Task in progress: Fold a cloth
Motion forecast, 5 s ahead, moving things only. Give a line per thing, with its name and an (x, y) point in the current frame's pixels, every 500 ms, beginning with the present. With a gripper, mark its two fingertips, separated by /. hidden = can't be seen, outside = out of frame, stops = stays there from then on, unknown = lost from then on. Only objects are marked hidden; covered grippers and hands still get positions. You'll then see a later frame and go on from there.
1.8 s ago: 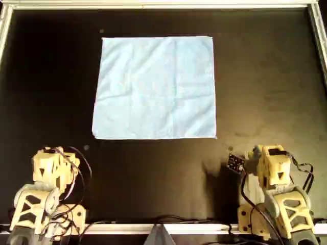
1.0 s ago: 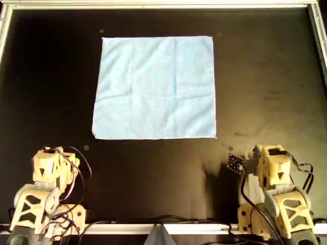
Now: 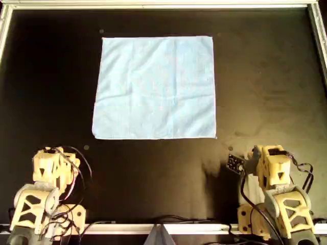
light blue cloth: (155, 89) (155, 89) (155, 89) (155, 89) (155, 89) (155, 89) (155, 89) (155, 89) (155, 89) (156, 90) (158, 95)
left gripper: (73, 156)/(76, 157) (76, 150)/(79, 151) (78, 145)/(81, 145) (80, 140)/(83, 140) (85, 136)/(89, 138) (93, 131)/(99, 138) (94, 125)/(100, 134) (94, 124)/(99, 129) (95, 125)/(98, 127) (96, 126)/(98, 128) (99, 132)/(101, 134)
right gripper: (247, 155)/(250, 153) (240, 147)/(243, 144) (232, 139)/(235, 135) (226, 136)/(230, 131) (220, 141)/(223, 136) (212, 141)/(217, 135) (207, 132)/(215, 126) (208, 124)/(214, 119) (209, 122)/(213, 119) (211, 124)/(213, 122) (215, 130)/(218, 128)

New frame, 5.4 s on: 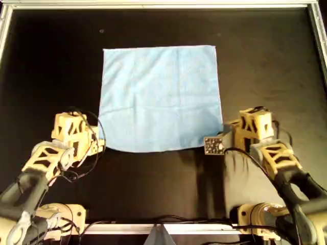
light blue cloth: (160, 99) (160, 91) (160, 82) (160, 76) (161, 73) stops
left gripper: (101, 137)/(103, 139) (102, 112)/(104, 114) (104, 86)/(106, 89) (107, 68)/(109, 70) (107, 59)/(109, 62) (106, 53)/(109, 56) (105, 52)/(109, 55) (104, 50)/(108, 54) (77, 59)/(84, 69) (37, 86)/(48, 100) (22, 131)/(36, 138)
right gripper: (219, 134)/(221, 132) (216, 111)/(219, 108) (213, 84)/(215, 81) (211, 62)/(213, 59) (212, 52)/(214, 50) (212, 47)/(215, 43) (212, 47)/(215, 42) (212, 47)/(215, 41) (241, 39)/(248, 31) (281, 28)/(292, 18) outside

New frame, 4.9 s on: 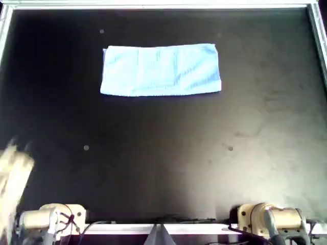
light blue cloth: (161, 70) (161, 70) (161, 70) (161, 70) (161, 70) (161, 70) (161, 70) (161, 70) (161, 71) (161, 73) (161, 77)
left gripper: (14, 138)/(30, 144) (55, 106)/(62, 112) (65, 123)/(72, 128) (77, 132)/(82, 137) (92, 110)/(99, 116) (98, 89)/(105, 95) (101, 79)/(108, 85) (104, 78)/(108, 82) (106, 78)/(108, 80) (106, 81)/(108, 83) (105, 88)/(107, 90)
right gripper: outside (262, 102)/(267, 97) (252, 119)/(257, 114) (242, 129)/(246, 124) (226, 112)/(231, 105) (214, 99)/(219, 92) (212, 88)/(217, 80) (211, 86)/(215, 81) (211, 85)/(213, 82) (212, 86)/(215, 83) (215, 90)/(217, 88)

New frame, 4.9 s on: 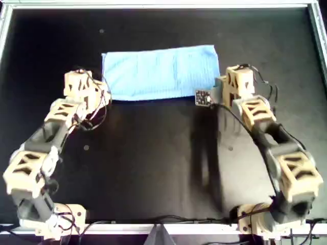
light blue cloth: (161, 74) (163, 95) (163, 115) (162, 123) stops
left gripper: (105, 84)/(107, 86) (104, 108)/(106, 110) (104, 132)/(106, 134) (102, 137)/(105, 140) (97, 132)/(102, 134) (87, 128)/(93, 130) (58, 113)/(63, 112) stops
right gripper: (213, 87)/(216, 85) (220, 107)/(222, 105) (218, 129)/(221, 126) (214, 138)/(217, 135) (217, 142)/(221, 138) (225, 139)/(229, 133) (240, 126)/(244, 120) (229, 140)/(234, 134) (218, 145)/(223, 138) (215, 141)/(220, 134) (215, 134)/(219, 130)

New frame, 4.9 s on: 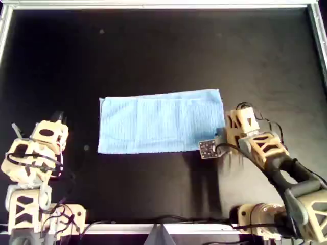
light blue cloth: (163, 123) (162, 121) (152, 120) (141, 119) (133, 120) (129, 121) stops
left gripper: (58, 113)/(63, 112) (58, 113)/(63, 112) (58, 113)/(63, 112) (59, 115)/(65, 115) (61, 119)/(66, 118) stops
right gripper: (215, 135)/(218, 131) (219, 130)/(221, 127) (183, 117)/(185, 115) (146, 111)/(148, 108) (118, 117)/(120, 114) (108, 130)/(110, 127) (104, 133)/(107, 127) (113, 133)/(116, 118) (170, 115)/(174, 98) (229, 102)/(233, 86) (251, 129)/(256, 121)

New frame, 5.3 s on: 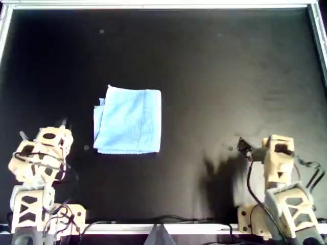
left gripper: (63, 119)/(69, 120) (70, 141)/(75, 141) (66, 153)/(70, 154) stops
right gripper: (265, 145)/(269, 142) (268, 135)/(274, 133) (256, 149)/(260, 147) (252, 154)/(256, 152) stops

